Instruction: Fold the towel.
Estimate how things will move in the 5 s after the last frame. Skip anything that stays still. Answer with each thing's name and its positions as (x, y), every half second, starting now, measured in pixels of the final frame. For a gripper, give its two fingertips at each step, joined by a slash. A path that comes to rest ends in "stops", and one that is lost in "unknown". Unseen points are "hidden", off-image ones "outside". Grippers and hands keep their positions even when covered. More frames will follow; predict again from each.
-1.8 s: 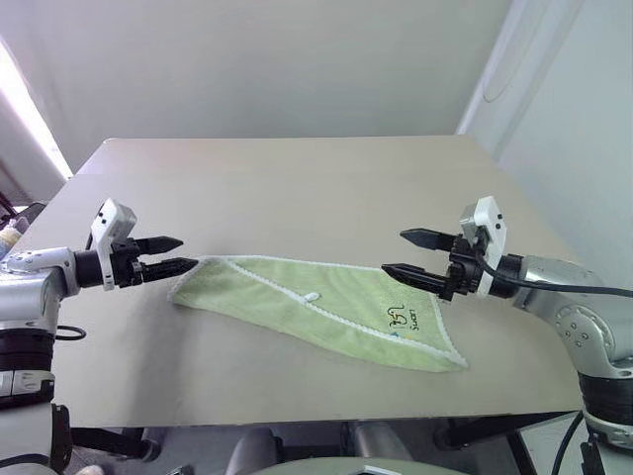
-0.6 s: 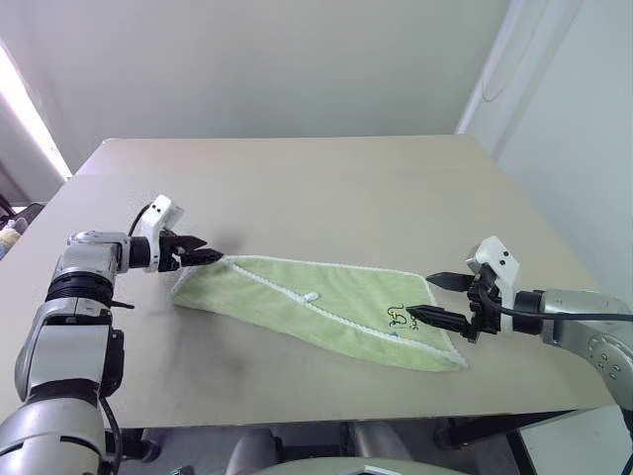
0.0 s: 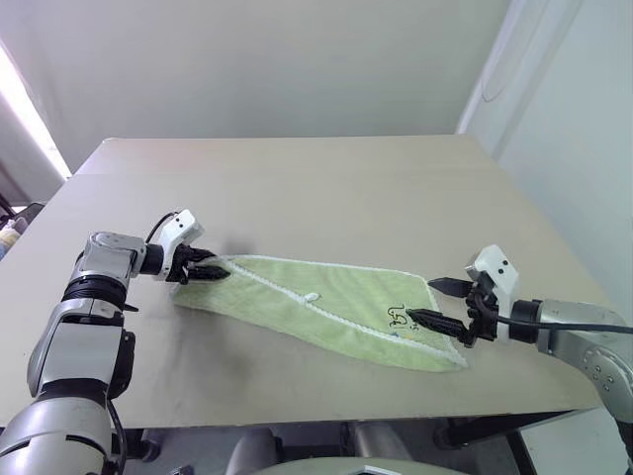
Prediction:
light green towel: (328, 305) (328, 305) (328, 305) (327, 305) (326, 305) (326, 203) (306, 196) (305, 264) (305, 299) (301, 302) (297, 299)
left gripper: (217, 255)/(231, 273) (219, 267)/(222, 271) (216, 265)/(219, 269) (214, 263)/(217, 266) (213, 261)/(216, 264) (197, 146)/(200, 148) (184, 151)/(187, 154) (174, 235)/(177, 238) (168, 267)/(171, 269) (173, 266)/(176, 268) (180, 260)/(183, 262)
right gripper: (427, 283)/(405, 312) (428, 284)/(407, 314) (431, 309)/(417, 330) (435, 334)/(427, 346) (437, 352)/(435, 358) (468, 173)/(464, 178) (452, 190)/(448, 194) (453, 277)/(450, 283) (445, 316)/(443, 322) (432, 303)/(429, 308) (419, 279)/(416, 284)

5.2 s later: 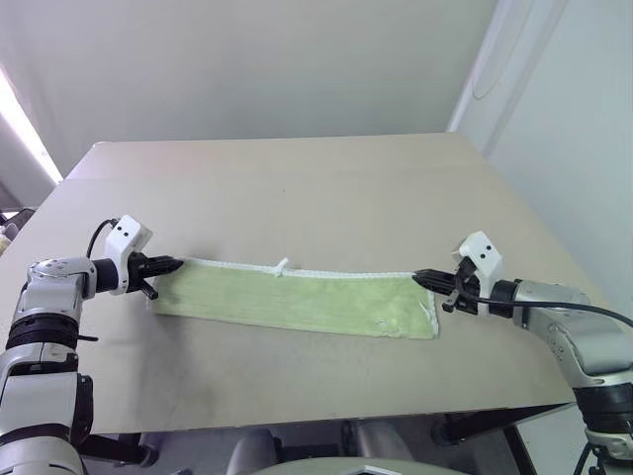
light green towel: (295, 298) (291, 291) (290, 291) (290, 291) (281, 292) (279, 292) (296, 291) (334, 291) (367, 292) (360, 295) (360, 295)
left gripper: (182, 260)/(184, 263) (185, 252)/(188, 254) (178, 245)/(203, 261) (176, 219)/(194, 237) (244, 252)/(252, 280) (259, 254)/(266, 282) (253, 245)/(263, 272) (250, 237)/(261, 263) (248, 234)/(260, 259) (245, 237)/(257, 263) (247, 244)/(259, 268)
right gripper: (414, 272)/(411, 277) (403, 269)/(400, 273) (415, 258)/(391, 279) (440, 270)/(430, 259) (424, 318)/(411, 301) (412, 321)/(396, 292) (423, 311)/(412, 296) (443, 291)/(437, 286) (433, 269)/(428, 266) (385, 306)/(379, 304) (382, 296)/(370, 294)

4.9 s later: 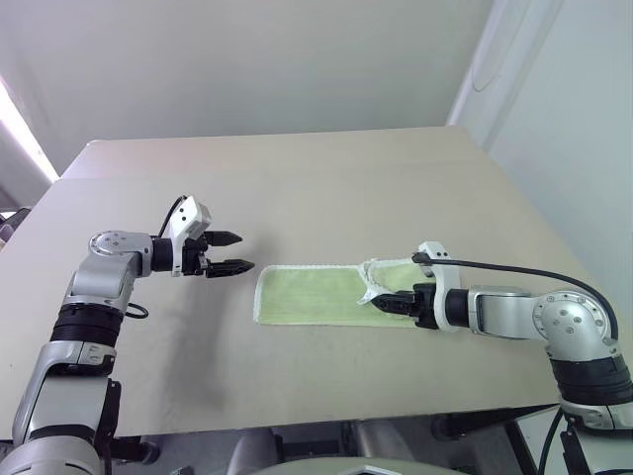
light green towel: (360, 295) (360, 295) (360, 295) (361, 295) (338, 292) (285, 293) (279, 292) (295, 293) stops
left gripper: (243, 238)/(255, 265) (260, 266)/(273, 278) (273, 288)/(286, 288) (281, 301)/(286, 302) (258, 296)/(261, 298) (213, 279)/(217, 281) (248, 269)/(252, 271) (309, 281)/(313, 283) (318, 298)/(321, 300) (301, 230)/(310, 242) (277, 250)/(283, 286)
right gripper: (383, 301)/(371, 300) (379, 276)/(369, 269) (379, 256)/(369, 245) (382, 251)/(373, 239) (383, 253)/(374, 242) (386, 255)/(365, 256) (393, 257)/(366, 262) (400, 265)/(372, 268) (405, 267)/(376, 269) (403, 245)/(374, 251) (319, 244)/(295, 269)

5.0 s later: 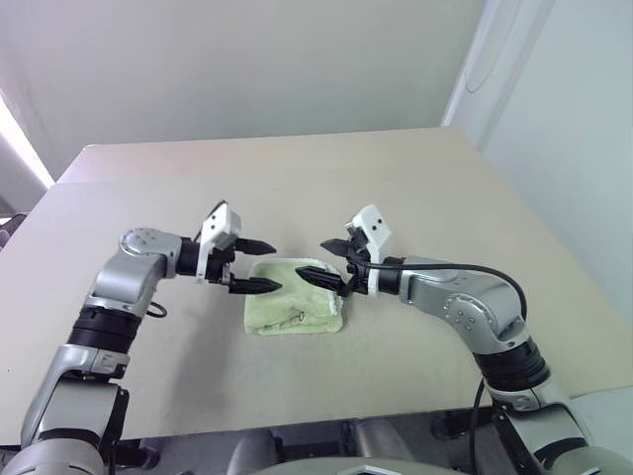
light green towel: (293, 297) (290, 301) (290, 299) (291, 298) (290, 298) (290, 299) (288, 298) (286, 295) (291, 262) (385, 200) (404, 240)
left gripper: (277, 250)/(283, 286) (289, 279)/(294, 318) (271, 273)/(275, 307) (253, 266)/(256, 297) (244, 275)/(245, 309) (240, 284)/(240, 320) (240, 286)/(239, 323) (240, 287)/(239, 323) (240, 283)/(241, 318) (251, 279)/(252, 314) (264, 269)/(268, 305)
right gripper: (319, 244)/(295, 269) (315, 281)/(292, 309) (314, 270)/(298, 307) (313, 259)/(304, 306) (299, 275)/(297, 322) (295, 286)/(297, 332) (296, 294)/(298, 330) (296, 298)/(297, 318) (301, 263)/(300, 270) (395, 201)/(391, 208) (408, 252)/(403, 259)

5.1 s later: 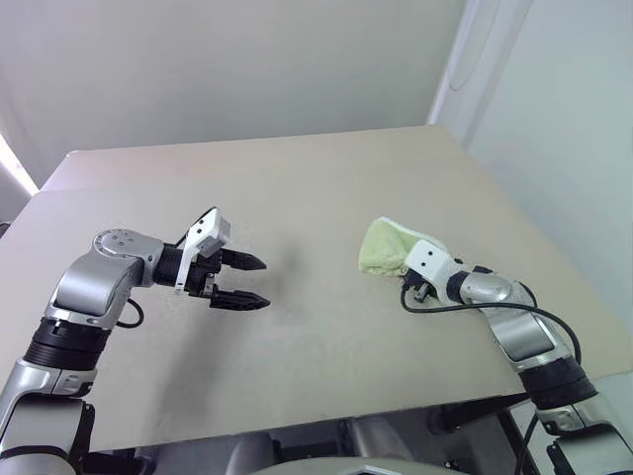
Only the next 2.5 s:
left gripper: (267, 267)/(271, 303) (268, 260)/(273, 295) (269, 253)/(275, 287) (270, 242)/(278, 274) (259, 227)/(271, 256) (256, 224)/(267, 253)
right gripper: (405, 267)/(401, 275) (399, 255)/(387, 268) (393, 242)/(374, 260) (389, 233)/(365, 254) (387, 234)/(363, 252) (402, 212)/(372, 219)

